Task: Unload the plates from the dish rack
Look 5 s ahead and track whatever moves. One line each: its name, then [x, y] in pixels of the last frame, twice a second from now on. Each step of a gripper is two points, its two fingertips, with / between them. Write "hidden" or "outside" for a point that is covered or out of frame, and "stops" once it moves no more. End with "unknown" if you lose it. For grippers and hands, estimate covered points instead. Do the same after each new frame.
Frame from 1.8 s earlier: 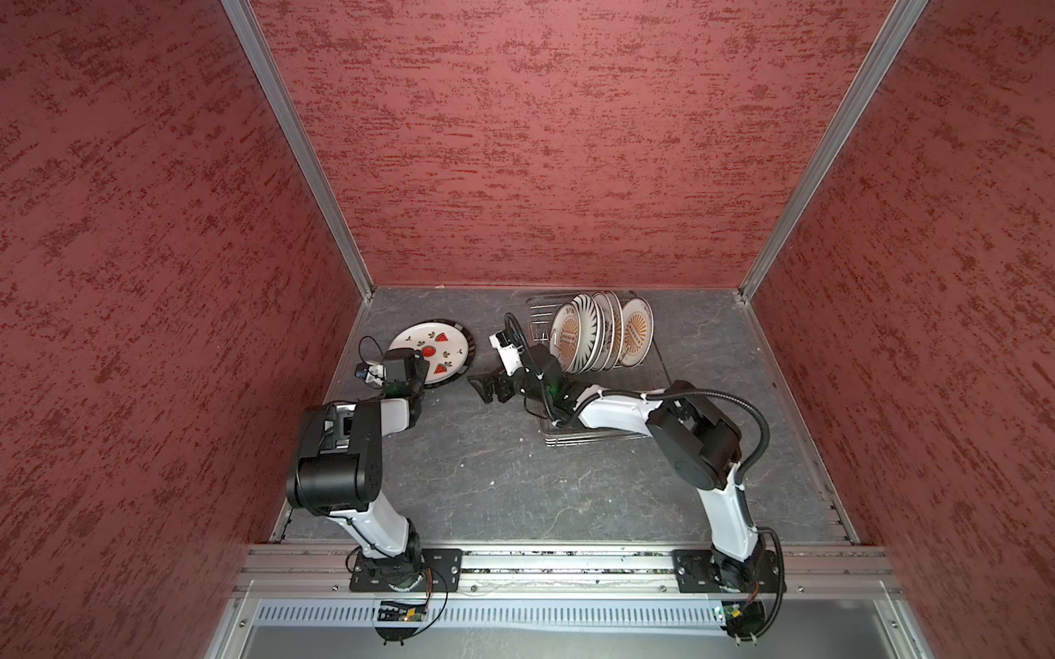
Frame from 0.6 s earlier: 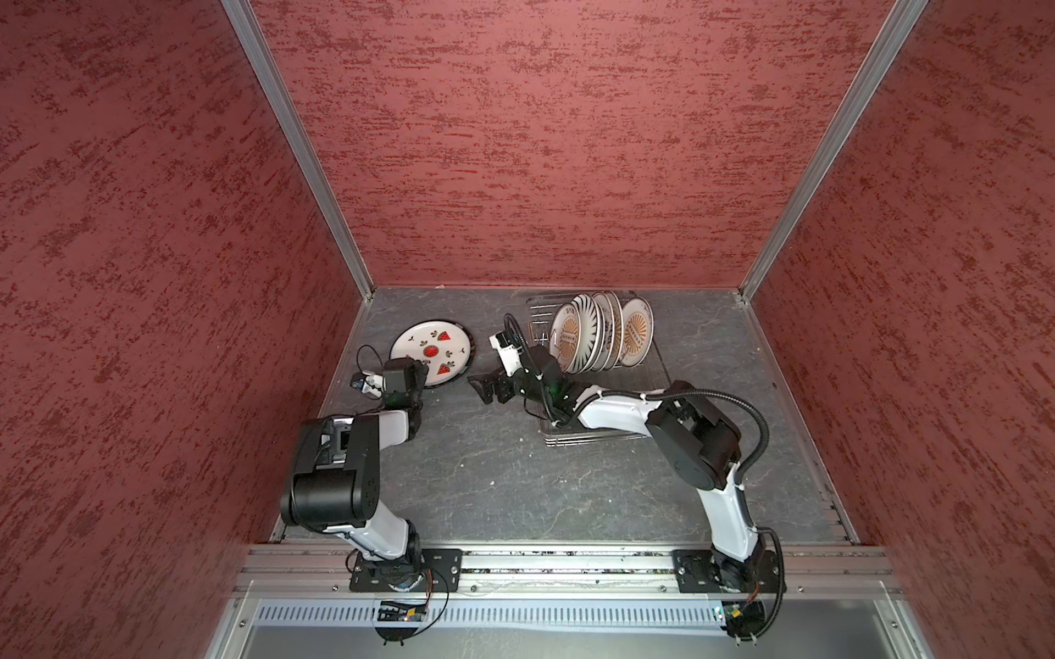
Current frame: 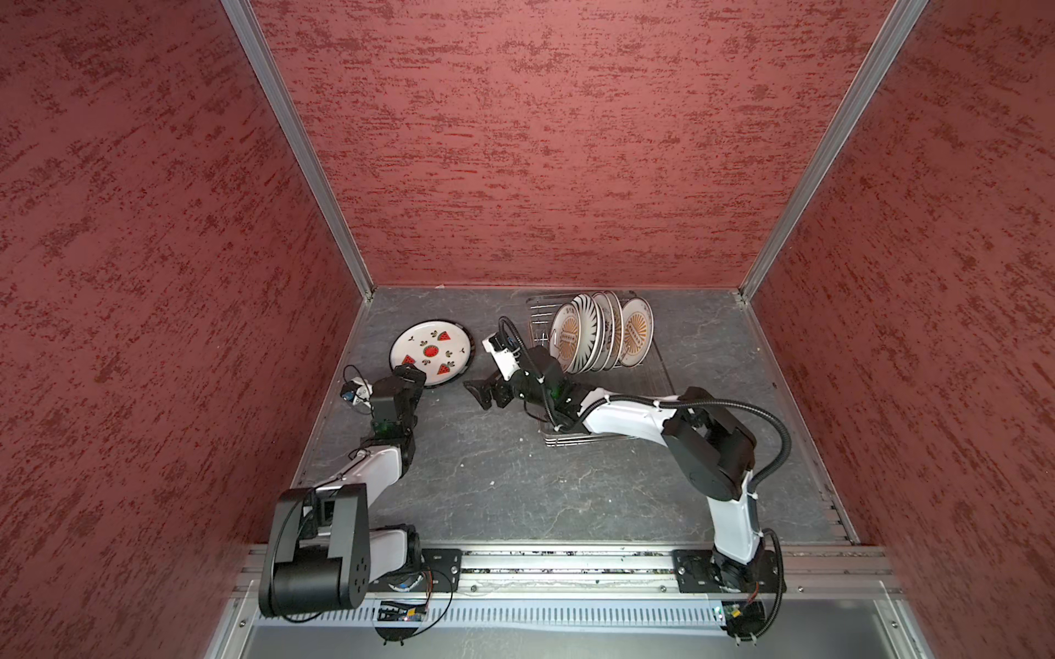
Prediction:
robot's left gripper: [397, 398]/[410, 364] [423, 393]/[442, 370] [480, 387]/[503, 386] [492, 383]/[513, 393] [502, 390]/[525, 406] [500, 390]/[525, 405] [499, 391]/[524, 404] [498, 390]/[524, 401] stops
robot's right gripper: [465, 383]/[493, 359] [486, 379]/[519, 352] [530, 345]/[568, 329] [571, 325]/[604, 321] [585, 319]/[602, 318] [590, 322]/[602, 321] [591, 322]/[600, 321] [588, 325]/[599, 324] [589, 322]/[598, 321] [592, 313]/[599, 313] [590, 308]/[598, 307]

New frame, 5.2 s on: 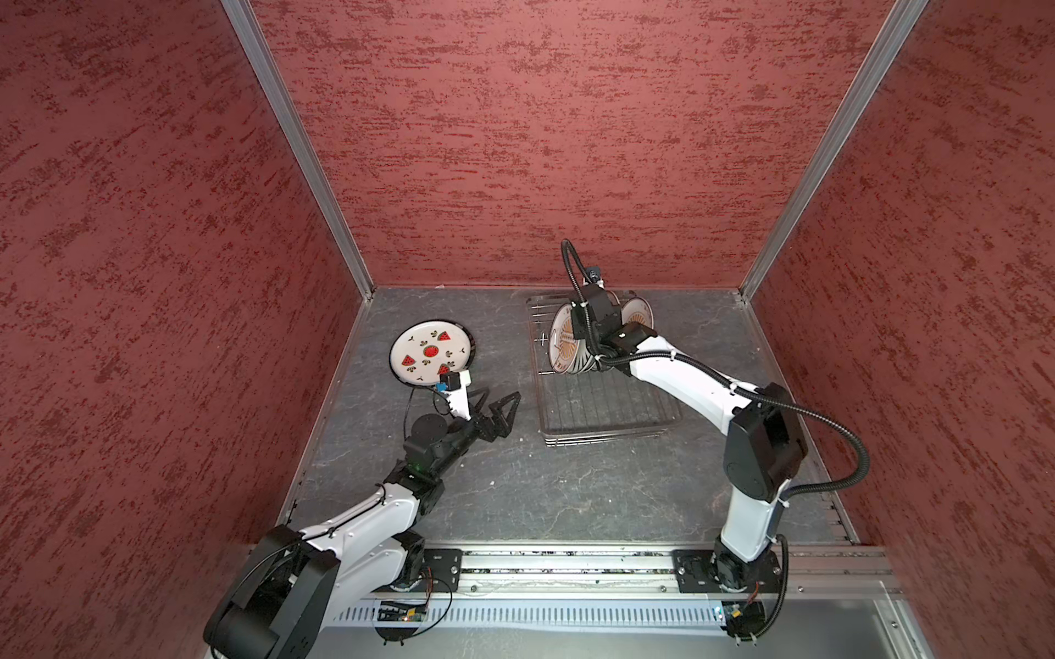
white plate with dark radial stripes: [587, 333] [587, 333] [587, 333] [587, 333] [586, 332] [588, 321] [599, 316] [617, 335] [613, 354] [584, 371] [565, 381]
robot's left gripper: [490, 389]/[519, 395] [490, 389]/[519, 395] [490, 389]/[519, 395] [490, 389]/[519, 395] [489, 388]/[518, 394] [488, 388]/[517, 394] [488, 388]/[517, 393] [496, 388]/[523, 393] [517, 381]/[541, 393] [517, 380]/[540, 389] [529, 384]/[538, 390]
robot's right gripper: [590, 308]/[601, 307] [592, 312]/[600, 311] [589, 317]/[598, 316] [586, 324]/[595, 323] [582, 321]/[588, 320] [587, 312]/[593, 311] [610, 307]/[617, 307] [642, 327]/[649, 326] [627, 355]/[631, 353] [598, 369]/[601, 367] [584, 376]/[586, 374]

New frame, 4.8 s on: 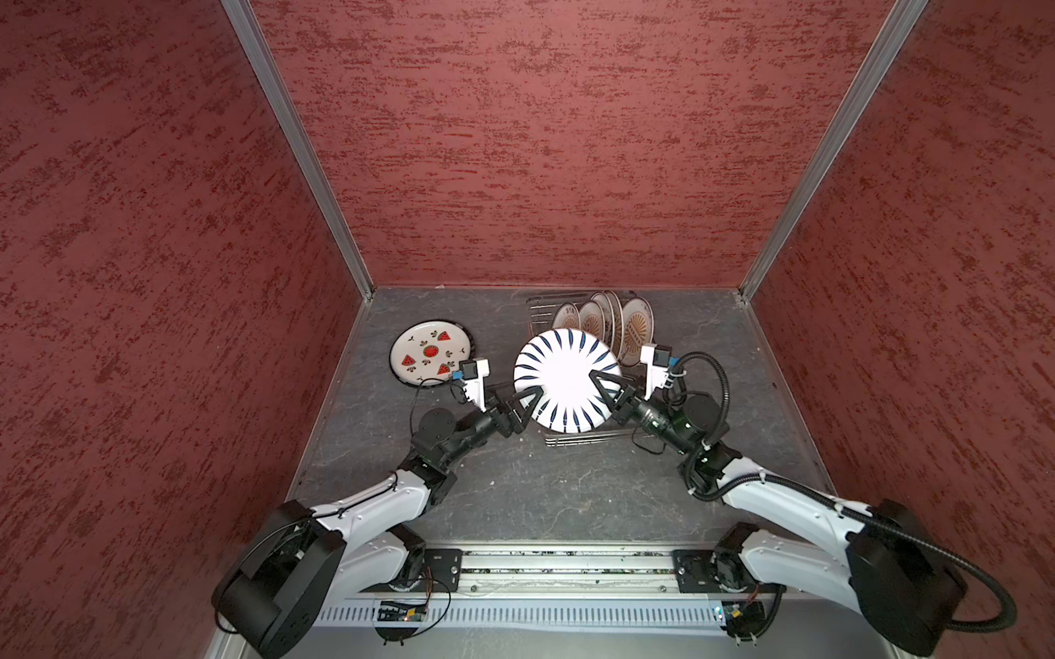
white plate with dark radial stripes: [567, 381] [562, 382] [557, 379] [548, 372] [525, 360] [478, 346] [444, 352] [433, 356] stops
robot's left gripper: [524, 382]/[541, 390] [531, 387]/[537, 391] [530, 384]/[532, 385] [528, 384]/[530, 384] [506, 376]/[508, 375] [458, 364]/[458, 361] [431, 375]/[431, 372] [423, 372]/[423, 368] [419, 370]/[420, 366] [415, 367]/[417, 360] [413, 378]/[418, 358]
robot's right gripper: [591, 372]/[593, 370] [583, 375]/[585, 373] [578, 369]/[580, 366] [570, 371]/[581, 360] [567, 364]/[587, 352] [522, 370]/[546, 350] [484, 378]/[508, 353] [475, 382]/[500, 358] stops

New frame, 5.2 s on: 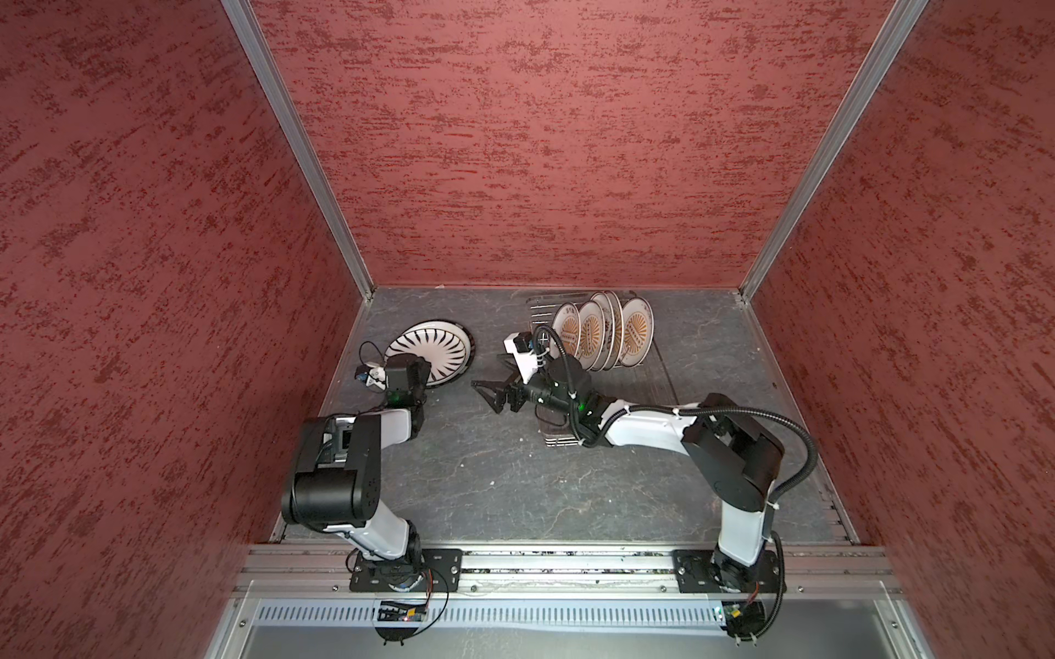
robot's left gripper: [409, 379]/[416, 357] [405, 382]/[415, 360] [405, 379]/[415, 357] [402, 381]/[418, 349] [435, 374]/[458, 356] [480, 386]/[505, 387] [506, 397]/[528, 408] [512, 396]/[535, 411] stops
robot's right gripper: [473, 383]/[497, 359] [472, 383]/[497, 358] [472, 383]/[497, 358] [466, 388]/[491, 362] [490, 385]/[521, 358] [543, 346]/[581, 332] [565, 336]/[598, 330] [600, 318]/[614, 317] [607, 315]/[616, 315] stops

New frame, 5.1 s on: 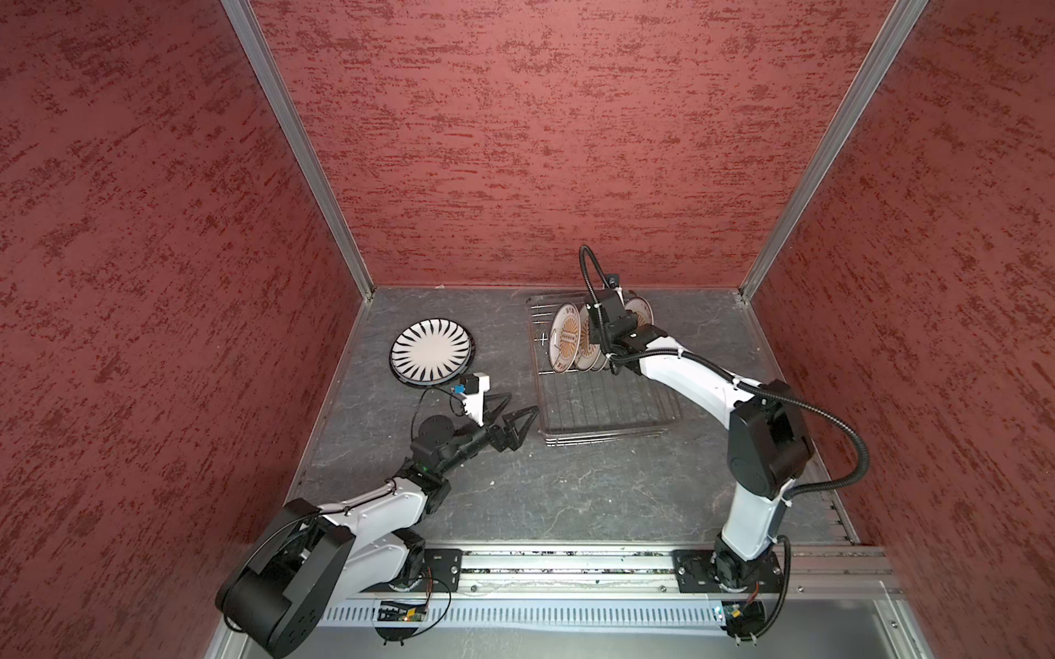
white plate with red characters: [603, 331] [603, 331] [603, 331] [606, 318] [608, 311] [616, 298] [594, 317] [552, 353] [514, 386] stops
robot's left gripper: [513, 395]/[537, 409] [511, 393]/[536, 407] [510, 392]/[535, 405] [509, 391]/[534, 405] [507, 391]/[533, 404] [501, 391]/[527, 404] [484, 392]/[510, 399] [493, 405]/[509, 414] [485, 403]/[492, 407] stops
robot's right gripper: [611, 317]/[616, 316] [613, 320]/[618, 319] [609, 314]/[612, 313] [615, 299]/[618, 298] [622, 297]/[625, 296] [632, 297]/[635, 297] [638, 311]/[641, 311] [582, 343]/[585, 342] [547, 366]/[549, 365] [542, 368]/[544, 366] [536, 369]/[543, 365]

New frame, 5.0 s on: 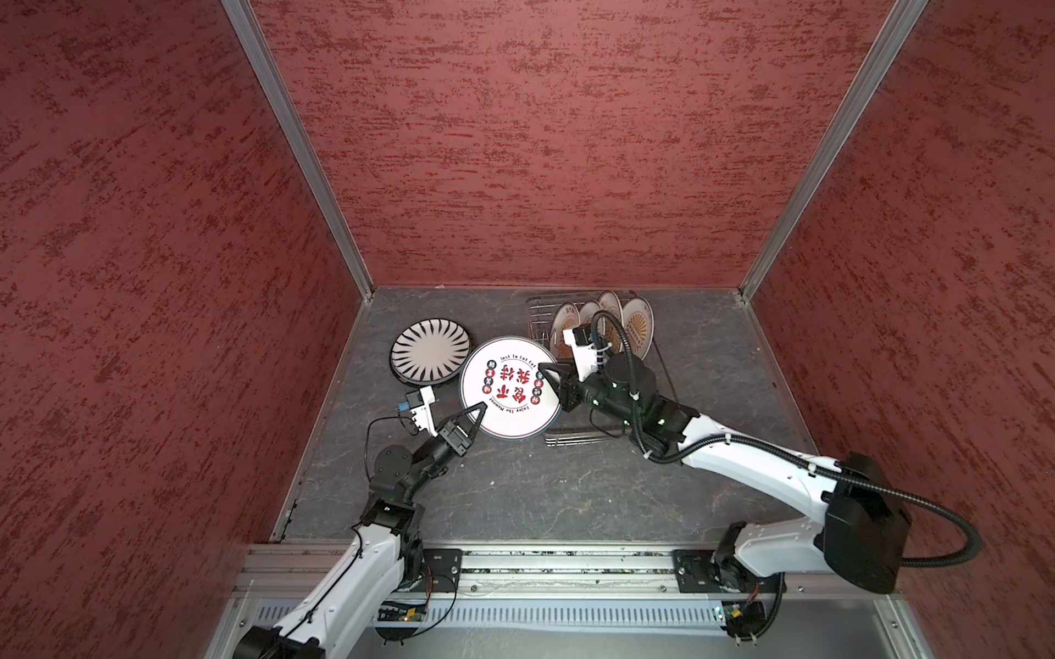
white plate with red characters: [511, 387] [503, 386] [484, 380] [478, 387] [478, 400] [485, 406] stops
robot's left gripper: [485, 405]/[486, 405] [481, 406]/[481, 406] [459, 402]/[460, 401] [456, 413]/[457, 412] [457, 425]/[457, 423] [466, 426]/[467, 424] [468, 431]/[468, 429] [468, 429]/[469, 427] [459, 437]/[469, 412] [438, 434]/[454, 402] [452, 412]/[477, 400]
robot's right gripper: [537, 368]/[543, 364] [523, 380]/[554, 359] [529, 384]/[560, 362] [524, 386]/[555, 364] [510, 395]/[538, 372] [496, 400]/[523, 374] [495, 402]/[521, 376] [495, 403]/[522, 377] [496, 405]/[522, 379] [494, 401]/[521, 376] [514, 380]/[545, 356]

